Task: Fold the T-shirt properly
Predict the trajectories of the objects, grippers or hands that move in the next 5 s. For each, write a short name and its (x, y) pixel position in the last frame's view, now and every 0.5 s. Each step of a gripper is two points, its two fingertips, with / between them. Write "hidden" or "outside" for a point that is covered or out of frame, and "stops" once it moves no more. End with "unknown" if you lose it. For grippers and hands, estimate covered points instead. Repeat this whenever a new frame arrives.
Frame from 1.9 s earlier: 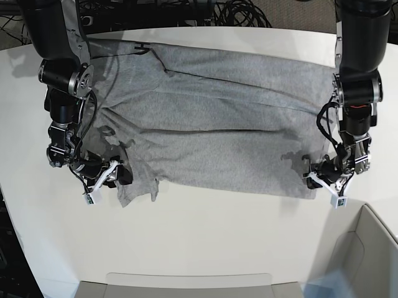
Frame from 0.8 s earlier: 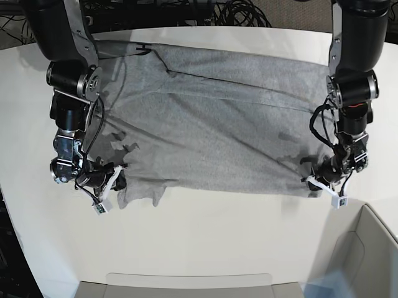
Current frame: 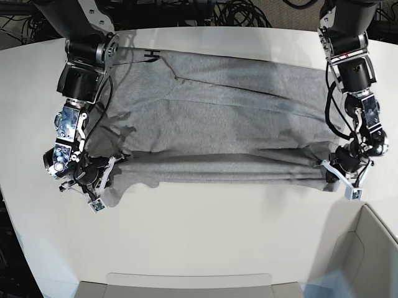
grey printed T-shirt: (210, 121) (213, 112) (213, 101) (210, 95) (206, 91) (206, 91) (206, 91) (206, 91) (206, 91) (206, 91) (210, 93)
robot's left gripper: (325, 177)/(324, 177) (336, 164)/(335, 164) (338, 138)/(337, 137) (339, 119)/(337, 119) (342, 110)/(333, 106) (350, 108)/(336, 101) (359, 104)/(345, 99) (361, 112)/(346, 107) (344, 107)/(329, 104) (348, 102)/(333, 99) (329, 98)/(316, 96)
robot's right gripper: (105, 183)/(104, 183) (96, 163)/(95, 163) (93, 135)/(91, 136) (93, 114)/(92, 114) (91, 101)/(90, 101) (94, 98)/(81, 104) stops

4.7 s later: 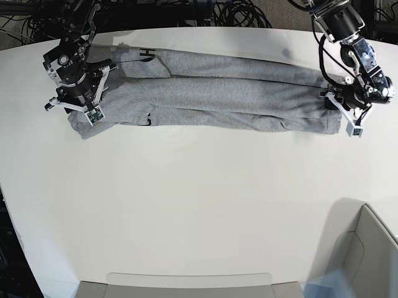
grey printed T-shirt: (206, 91) (213, 94) (219, 96) (231, 100) (225, 100) (211, 100) stops
robot's left gripper: (339, 98)/(324, 96) (323, 98)/(319, 98) (340, 113)/(338, 113) (366, 125)/(364, 125) (338, 123)/(336, 122) (293, 120)/(291, 119) (269, 107)/(266, 106) (255, 107)/(253, 106) (254, 102)/(241, 93) (266, 107)/(266, 107) (241, 90)/(241, 89)

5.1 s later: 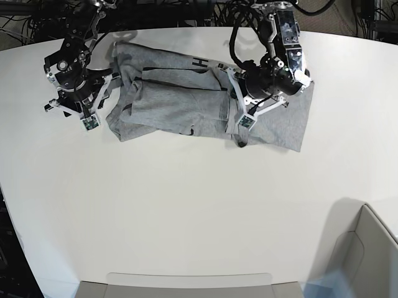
grey printed T-shirt: (210, 100) (210, 100) (209, 100) (209, 100) (209, 100) (212, 102) (203, 110) (189, 122) (205, 119) (217, 115) (215, 115)
robot's left gripper: (235, 91)/(235, 90) (238, 91)/(237, 91) (238, 84)/(238, 83) (233, 85)/(232, 85) (232, 85)/(232, 85) (232, 85)/(232, 85) (239, 91)/(239, 90) (272, 92)/(271, 92) (304, 87)/(303, 87) (299, 81)/(298, 81) (300, 81)/(300, 81)
robot's right gripper: (96, 106)/(83, 111) (71, 86)/(58, 85) (115, 90)/(103, 93) (125, 110)/(113, 112) (128, 91)/(118, 92) (160, 93)/(152, 94) (141, 109)/(139, 109) (105, 150)/(103, 151) (189, 141)/(186, 143) (225, 117)/(223, 119) (268, 96)/(257, 116)

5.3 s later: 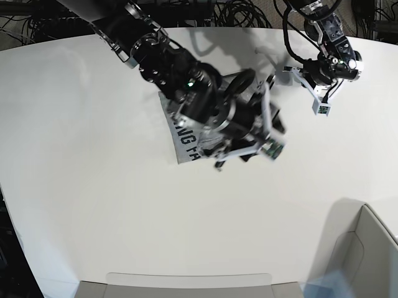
grey printed T-shirt: (215, 115) (215, 115) (215, 115) (217, 115) (219, 114) (220, 114) (224, 119) (224, 130) (215, 136) (226, 140) (259, 150)
robot's left gripper: (300, 81)/(300, 81) (287, 127)/(287, 127) (203, 123)/(202, 123) (235, 118)/(235, 118) (279, 134)/(279, 134) (217, 70)/(217, 70) (226, 74)/(226, 74) (242, 139)/(242, 139) (226, 165)/(226, 165) (201, 130)/(201, 129) (282, 152)/(282, 152)
robot's right gripper: (283, 129)/(272, 144) (149, 154)/(149, 154) (131, 133)/(130, 133) (127, 131)/(126, 131) (128, 132)/(127, 132) (153, 160)/(153, 160) (179, 153)/(179, 153) (189, 106)/(189, 106) (121, 145)/(121, 145) (98, 118)/(98, 118) (100, 116)/(100, 116)

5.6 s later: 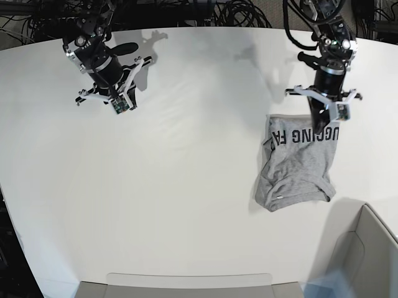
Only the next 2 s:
robot's left gripper: (306, 131)/(306, 131) (306, 68)/(306, 68) (307, 18)/(307, 18) outside outside
robot's right gripper: (128, 108)/(128, 109) (113, 44)/(112, 44) (105, 5)/(105, 5) outside outside

